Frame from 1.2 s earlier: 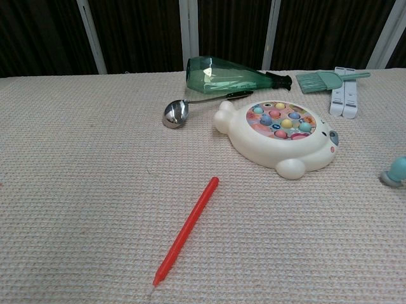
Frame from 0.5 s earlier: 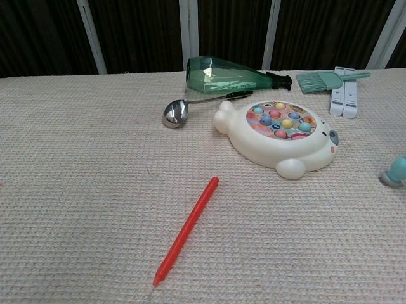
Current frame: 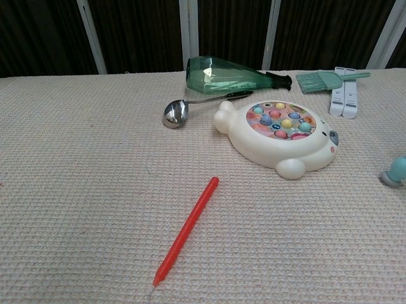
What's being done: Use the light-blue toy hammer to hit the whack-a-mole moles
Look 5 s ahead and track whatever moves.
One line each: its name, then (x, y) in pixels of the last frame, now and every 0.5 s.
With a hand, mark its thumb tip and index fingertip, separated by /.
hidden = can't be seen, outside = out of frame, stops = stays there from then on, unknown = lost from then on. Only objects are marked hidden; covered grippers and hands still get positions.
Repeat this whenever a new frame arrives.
light-blue toy hammer: (398, 172) (398, 172) (398, 172) (398, 172) (397, 172) (396, 170) (394, 152) (358, 121) (330, 105) (326, 108) (327, 110)
right robot hand: outside outside outside outside outside outside outside (368, 127)/(367, 115) (337, 107)/(333, 97) (332, 110)/(328, 101) (333, 113)/(330, 102)

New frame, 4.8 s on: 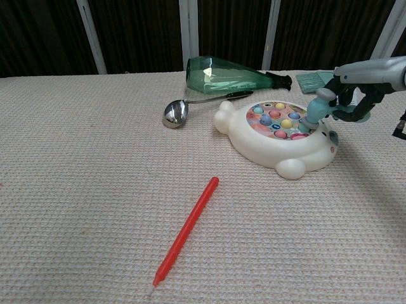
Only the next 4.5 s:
light-blue toy hammer: (329, 110) (323, 106) (314, 98) (305, 106) (322, 92) (370, 120) (383, 141) (386, 145) stops
right robot hand: (334, 113)/(331, 103) (329, 109)/(325, 99) (319, 101)/(315, 91) (310, 109)/(307, 99) (327, 96)/(322, 85) (381, 125)/(378, 115) (396, 146)/(393, 136) (400, 151)/(398, 141) (403, 154)/(383, 135) (405, 151)/(378, 125)

